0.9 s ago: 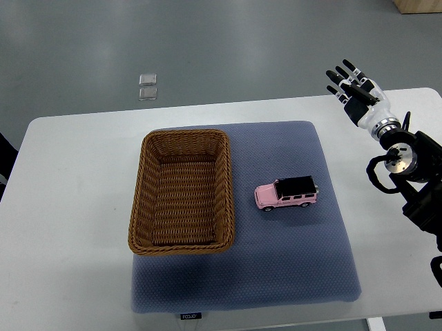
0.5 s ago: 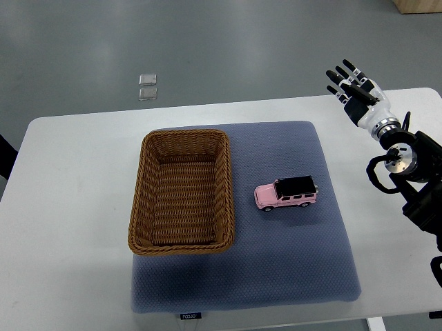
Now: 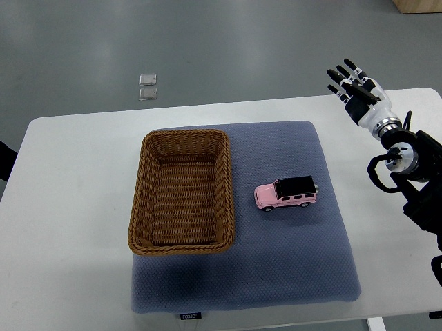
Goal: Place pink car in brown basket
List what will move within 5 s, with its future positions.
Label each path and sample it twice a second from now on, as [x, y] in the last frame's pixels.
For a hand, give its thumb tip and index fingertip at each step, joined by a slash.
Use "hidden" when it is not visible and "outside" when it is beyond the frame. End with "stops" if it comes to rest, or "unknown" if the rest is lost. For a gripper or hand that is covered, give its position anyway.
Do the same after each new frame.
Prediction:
pink toy car with black roof: [287, 193] [287, 193] [287, 193] [287, 193] [287, 193] [287, 193] [287, 193] [287, 192] [288, 191] [284, 155] [256, 120]
black and white robot hand: [344, 85]/[346, 61] [347, 82]/[349, 57] [341, 104]/[336, 77] [329, 142]/[310, 113] [317, 181]/[285, 150] [309, 197]/[276, 165] [302, 208]/[271, 176] [300, 206]/[273, 177] [299, 203]/[275, 178] [295, 168]/[273, 141] [269, 132]/[246, 104]

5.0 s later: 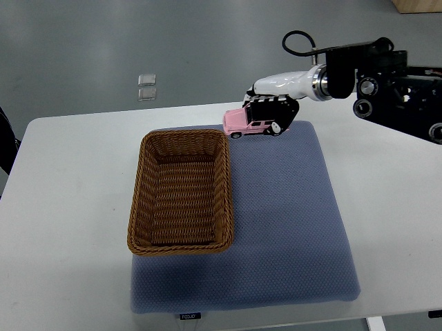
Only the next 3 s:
pink toy car with black roof: [256, 120] [216, 159] [191, 185] [187, 192] [183, 199] stops
black and white robot hand: [269, 132]/[245, 104] [229, 168]/[205, 143] [205, 186]/[179, 160] [203, 176]/[175, 147] [200, 166]/[171, 134] [265, 119]/[248, 90] [329, 71]/[325, 47]

